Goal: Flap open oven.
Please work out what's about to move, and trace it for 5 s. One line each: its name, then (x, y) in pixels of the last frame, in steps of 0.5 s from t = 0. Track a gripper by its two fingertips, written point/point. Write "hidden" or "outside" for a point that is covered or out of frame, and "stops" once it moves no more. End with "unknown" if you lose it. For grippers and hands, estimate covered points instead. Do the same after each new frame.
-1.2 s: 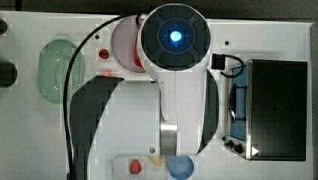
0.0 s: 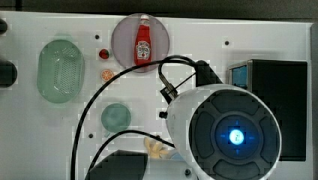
blue oven door with black handle: (238, 103) (238, 103) (238, 103) (238, 103) (238, 103) (238, 103) (238, 103) (238, 103) hidden (216, 102) (211, 101)
gripper: (187, 120)/(176, 106) (192, 123)/(184, 115) (209, 115)/(201, 110) (245, 114)/(236, 112) (256, 113)/(247, 112) (251, 109)/(242, 108) (248, 109)/(239, 108) (242, 106)/(233, 106) (221, 102)/(214, 103) (202, 101)/(195, 102) (195, 105)/(189, 105)

